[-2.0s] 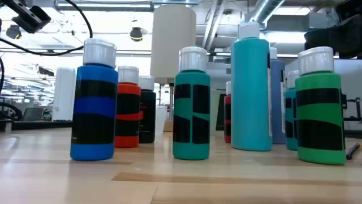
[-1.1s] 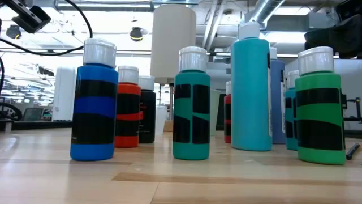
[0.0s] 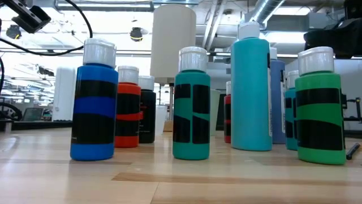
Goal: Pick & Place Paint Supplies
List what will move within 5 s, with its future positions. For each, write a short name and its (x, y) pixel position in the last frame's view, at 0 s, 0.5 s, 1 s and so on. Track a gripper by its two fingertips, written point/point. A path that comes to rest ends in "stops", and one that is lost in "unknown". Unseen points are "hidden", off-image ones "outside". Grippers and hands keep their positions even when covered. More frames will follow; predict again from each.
left gripper: outside outside outside (82, 19)/(78, 20) (101, 18)/(98, 21) (120, 16)/(118, 23) (145, 33)/(144, 44) (153, 52)/(151, 55) (156, 65)/(154, 63) (153, 72)/(158, 72) (146, 80)/(158, 83)

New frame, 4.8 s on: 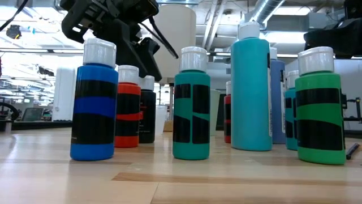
black paint bottle: (145, 110) (145, 110) (146, 110) (150, 109) (155, 84) (146, 66) hidden hidden hidden hidden hidden
left gripper: (147, 77)/(159, 80) (144, 84)/(157, 86) (144, 88)/(155, 90) (148, 88)/(157, 88) (151, 66)/(158, 65) (143, 51)/(148, 50) (126, 63)/(131, 61) (112, 83)/(118, 81) (112, 87)/(118, 85) (109, 88)/(120, 85) (107, 88)/(122, 85)

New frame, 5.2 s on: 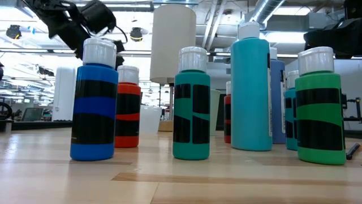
orange-red paint bottle: (127, 108) (127, 108) (127, 108) (127, 108) (127, 108) (128, 108) (132, 106) (144, 96) (157, 84) (161, 60) (141, 44)
left gripper: (105, 83)/(122, 79) (141, 32)/(139, 46) (153, 17)/(147, 19) (152, 45)/(149, 44) (143, 64)/(147, 64) (129, 77)/(143, 81) (132, 78)/(141, 79) (142, 69)/(148, 68) (155, 59)/(158, 59) (158, 36)/(161, 38) (138, 24)/(140, 25)

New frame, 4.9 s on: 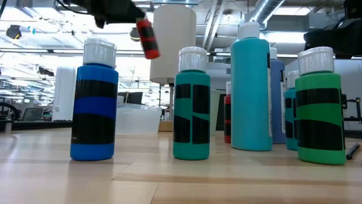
orange-red paint bottle: (147, 35) (119, 77) hidden hidden hidden hidden hidden hidden hidden hidden hidden
left gripper: (143, 14)/(144, 16) (118, 62)/(123, 61) (96, 91)/(106, 89) (96, 91)/(106, 89) (96, 97)/(105, 95) (95, 99)/(105, 97) (93, 104)/(104, 102) (89, 106)/(109, 102) (89, 100)/(111, 95) (105, 77)/(123, 74) (127, 42)/(133, 41)

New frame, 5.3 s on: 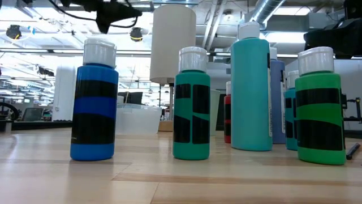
left gripper: (142, 13)/(134, 15) (162, 3)/(164, 23) (189, 9)/(193, 32) (195, 44)/(192, 57) (195, 67)/(189, 74) (192, 78)/(187, 83) (191, 83)/(187, 86) (191, 84)/(187, 87) (191, 83)/(187, 86) stops

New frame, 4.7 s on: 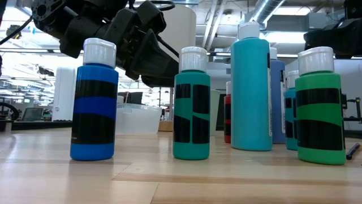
small sky-blue paint bottle: hidden hidden hidden hidden hidden hidden hidden hidden hidden (191, 37) (149, 61)
left gripper: (193, 82)/(188, 86) (193, 81)/(189, 85) (194, 81)/(189, 85) (195, 80)/(189, 85) (193, 73)/(189, 81) (192, 71)/(189, 80) (193, 88)/(191, 92) (193, 97)/(191, 99) (193, 91)/(191, 93) (194, 12)/(191, 17) (150, 46)/(154, 47)

